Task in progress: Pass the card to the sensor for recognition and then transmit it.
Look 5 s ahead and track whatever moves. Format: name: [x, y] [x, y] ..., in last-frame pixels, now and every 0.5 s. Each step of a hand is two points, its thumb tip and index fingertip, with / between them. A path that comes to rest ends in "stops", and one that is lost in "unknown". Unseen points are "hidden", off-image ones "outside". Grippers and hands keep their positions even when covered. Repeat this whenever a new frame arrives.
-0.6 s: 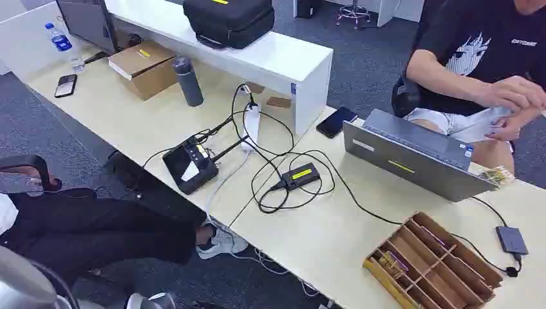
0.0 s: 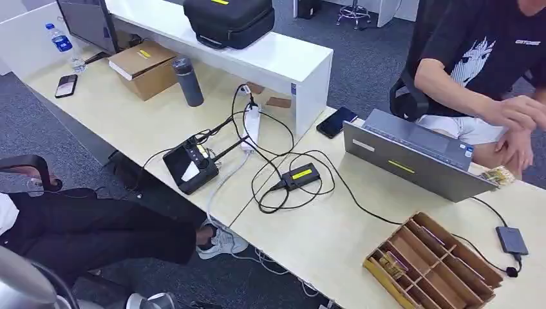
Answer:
yellow trading card: hidden hidden [524, 109] [503, 165] [510, 166] [510, 152] hidden hidden hidden hidden hidden
human hand on the left: [537, 122]/[545, 125] [524, 100]/[532, 99] [509, 93]/[516, 92] [492, 141]/[499, 148] [493, 149]/[502, 152] [498, 149]/[510, 145] [476, 140]/[480, 142] [453, 131]/[450, 140] [456, 126]/[455, 133] [466, 121]/[472, 124] [466, 122]/[474, 122]
human hand on the right: [496, 149]/[508, 162] [506, 151]/[520, 166] [514, 153]/[531, 169] [513, 153]/[531, 171] [511, 154]/[530, 172] [508, 156]/[524, 174] [509, 155]/[525, 173] [509, 155]/[526, 173] [508, 156]/[524, 174] [505, 158]/[521, 175] outside
five-fingered robot hand: outside outside outside [520, 229]/[545, 206] [518, 187]/[541, 173] [513, 158]/[515, 149] outside outside outside outside outside

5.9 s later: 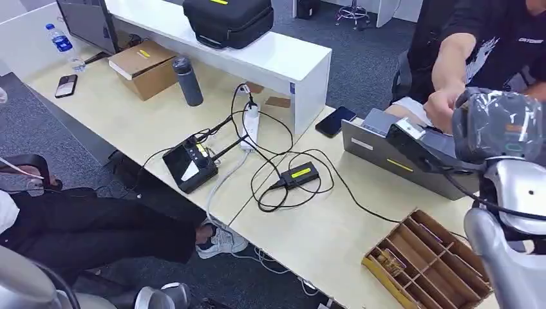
yellow trading card: hidden [520, 154] [500, 177] hidden hidden hidden hidden hidden hidden hidden hidden
small stack of yellow cards: hidden [497, 178] [497, 178] [498, 172] [503, 160] hidden hidden [518, 163] hidden hidden hidden
human hand on the left: [462, 127]/[471, 122] [505, 149]/[515, 149] [499, 168]/[505, 174] [502, 168]/[507, 177] [503, 144]/[510, 154] [500, 107]/[508, 116] [495, 96]/[501, 106] [477, 96]/[476, 107] [463, 105]/[462, 110] [456, 117]/[463, 115] [451, 125]/[464, 118]
human hand on the right: outside [490, 133]/[492, 151] [480, 147]/[488, 162] [504, 154]/[507, 164] [504, 139]/[506, 152] [498, 104]/[497, 121] [495, 96]/[490, 114] [503, 132]/[513, 148] [509, 153]/[528, 169] [510, 148]/[526, 166] [510, 145]/[525, 164]
five-fingered robot hand: [461, 121]/[465, 95] [414, 166]/[429, 95] [398, 241]/[439, 181] [428, 308]/[451, 258] [426, 308]/[444, 276] [419, 308]/[432, 289] [421, 308]/[431, 300] [444, 294]/[451, 277] [460, 242]/[460, 217] [464, 173]/[456, 147] [466, 131]/[453, 105]

